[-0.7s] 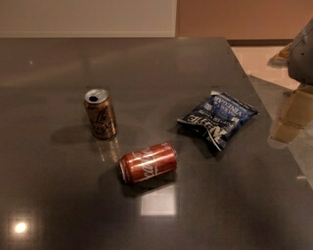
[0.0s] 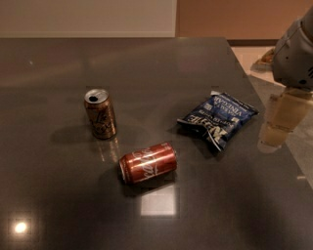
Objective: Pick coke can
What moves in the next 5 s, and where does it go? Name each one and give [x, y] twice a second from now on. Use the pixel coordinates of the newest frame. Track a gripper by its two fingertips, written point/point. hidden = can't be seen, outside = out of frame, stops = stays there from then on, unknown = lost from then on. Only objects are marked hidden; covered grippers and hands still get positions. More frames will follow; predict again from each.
red coke can: [148, 163] [148, 163] [148, 163] [148, 163] [148, 163] [148, 163] [148, 164] [149, 165] [151, 158] [152, 148] [150, 136]
robot gripper: [266, 150]/[252, 69] [244, 161]/[225, 81] [222, 173]/[197, 93] [200, 184]/[171, 106] [180, 191]/[152, 116] [172, 195]/[150, 123] [165, 188]/[151, 136] [162, 179]/[155, 146] [164, 173]/[156, 140] [165, 163]/[156, 131] [165, 151]/[154, 118]

